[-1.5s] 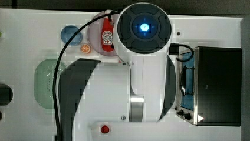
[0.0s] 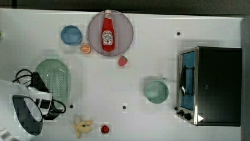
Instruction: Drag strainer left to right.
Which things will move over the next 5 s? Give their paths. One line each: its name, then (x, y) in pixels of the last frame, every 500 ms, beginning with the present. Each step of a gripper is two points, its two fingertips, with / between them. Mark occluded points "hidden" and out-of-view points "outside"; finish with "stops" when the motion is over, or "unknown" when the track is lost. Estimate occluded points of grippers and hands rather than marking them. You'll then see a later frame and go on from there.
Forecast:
green oval strainer: (52, 83) (52, 84) (53, 84) (56, 85) (61, 85) (69, 84) (90, 84) (109, 84) (119, 84) (132, 83) (136, 84)
green mug: (157, 92) (157, 92) (157, 92) (157, 92) (157, 92) (157, 92) (157, 92) (157, 92) (157, 92) (159, 92) (162, 93)
gripper: (55, 110)/(45, 93) (45, 105)/(41, 86) (62, 99)/(61, 82) (69, 97)/(69, 81) (74, 96)/(75, 81) (82, 94)/(84, 78) (100, 92)/(102, 77) (122, 91)/(123, 75) (129, 91)/(130, 75) (143, 91)/(144, 76) (143, 96)/(139, 81)

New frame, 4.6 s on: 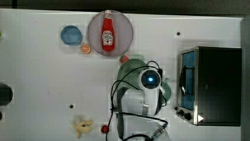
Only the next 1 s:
gripper: (145, 92)/(146, 76) (142, 95)/(137, 80) (141, 93)/(129, 73)

